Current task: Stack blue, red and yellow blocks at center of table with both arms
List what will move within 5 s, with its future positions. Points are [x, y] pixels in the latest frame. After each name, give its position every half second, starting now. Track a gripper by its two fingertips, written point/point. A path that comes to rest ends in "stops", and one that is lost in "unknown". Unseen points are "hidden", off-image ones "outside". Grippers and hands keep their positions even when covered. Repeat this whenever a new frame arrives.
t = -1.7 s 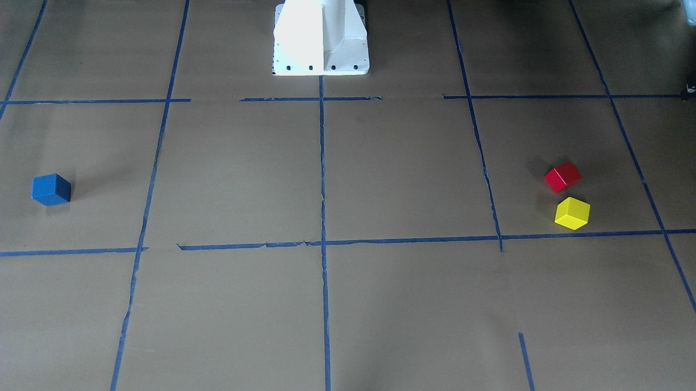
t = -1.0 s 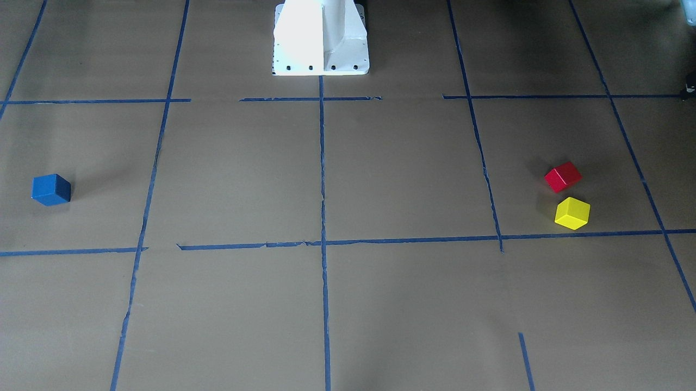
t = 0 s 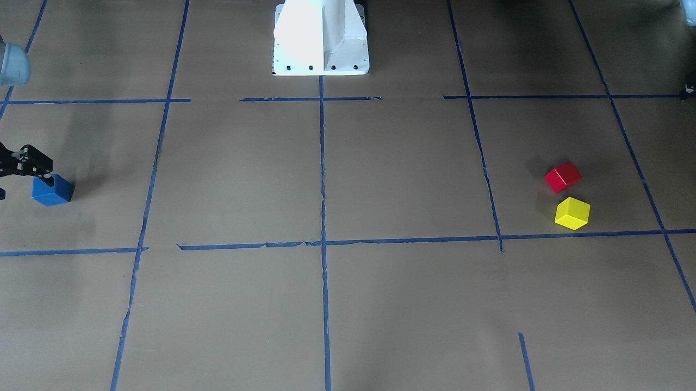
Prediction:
blue block: [52, 190] [52, 191] [76, 191] [152, 190] [228, 189] [292, 185] [328, 182] stops
robot's left gripper: outside/[680, 97] outside/[680, 97] outside/[680, 97] outside/[680, 97] outside/[680, 98] outside/[680, 98] outside/[680, 98] outside/[680, 98] outside/[680, 98] outside/[683, 107] outside/[687, 123]
robot's right gripper: [45, 189]/outside [53, 190]/[8, 201] [57, 191]/[22, 200] [91, 200]/[66, 205] [221, 198]/[197, 201] [321, 188]/[298, 187] [339, 188]/[317, 186] [343, 189]/[307, 187] [313, 211]/[270, 212] [152, 249]/[100, 259] outside

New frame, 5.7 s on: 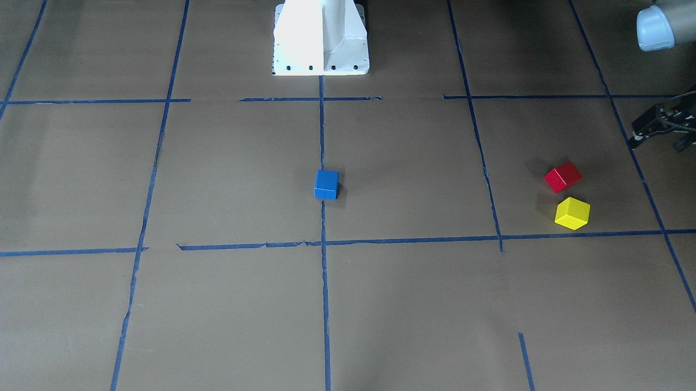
red block: [563, 177] [563, 177] [563, 177] [564, 177] [566, 176] [522, 169] [455, 160] [388, 150] [365, 157] [343, 164] [327, 169]
robot's left gripper: [674, 149]/[632, 146] [616, 157]/[585, 169] [592, 170]/[563, 182] [580, 172]/[550, 182] [576, 174]/[551, 183] [560, 174]/[542, 179] [492, 157]/[471, 159] [399, 154]/[376, 153] [347, 174]/[323, 173] [338, 174]/[315, 173] [338, 175]/[315, 172]

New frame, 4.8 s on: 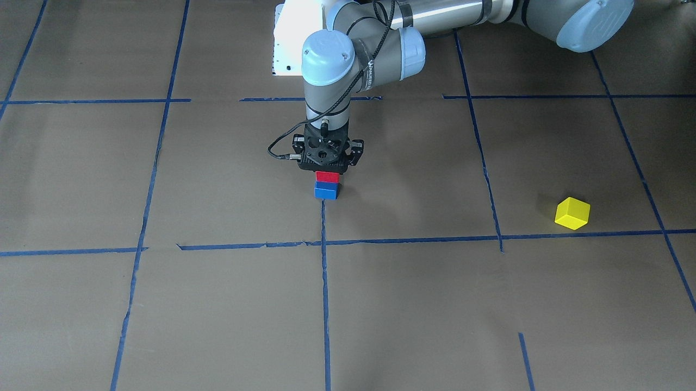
robot's left gripper: [338, 174]/[315, 172] [338, 175]/[315, 173] [339, 176]/[316, 174] [338, 180]/[315, 178] [336, 184]/[313, 182] [345, 183]/[305, 179] [373, 194]/[331, 188] [517, 215]/[473, 203] [627, 219]/[585, 204] [635, 227]/[594, 214] [619, 226]/[580, 215]

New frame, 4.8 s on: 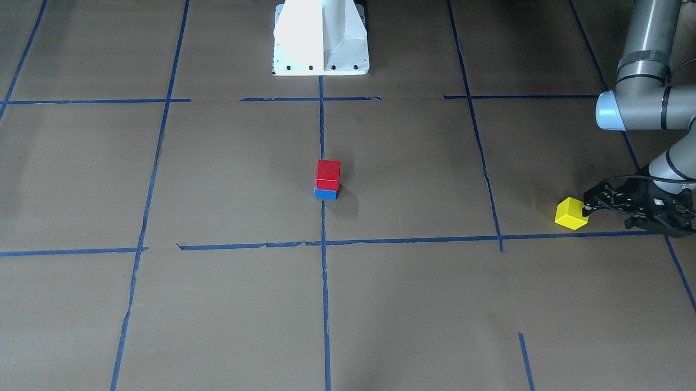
yellow block: [572, 213] [572, 213] [571, 213] [561, 213] [533, 213] [457, 196] [356, 171] [332, 170] stops
robot's left gripper: [624, 226]/[584, 215] [606, 224]/[568, 212] [590, 219]/[554, 208] [571, 218]/[546, 209] [550, 220]/[527, 213] [472, 201]/[448, 197] [366, 175]/[340, 173] [335, 174]/[310, 173] [337, 173]/[312, 173] [340, 174]/[316, 174] [342, 171]/[317, 170]

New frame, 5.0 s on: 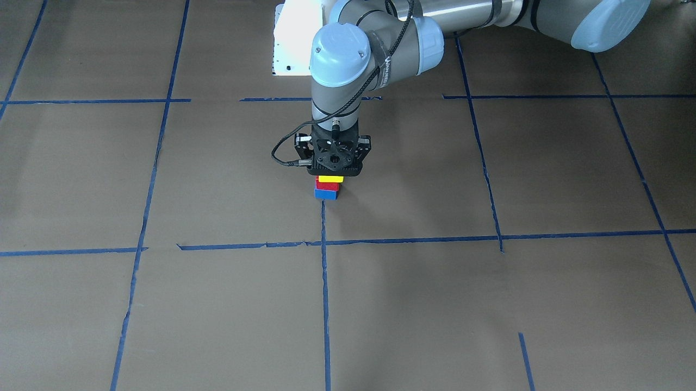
robot's left gripper: [342, 171]/[317, 170] [343, 170]/[318, 169] [341, 168]/[316, 168] [339, 166]/[313, 165] [348, 163]/[307, 161] [403, 158]/[359, 154] [579, 179]/[533, 166] outside/[682, 145] outside/[693, 128] outside/[692, 125] outside/[691, 124]

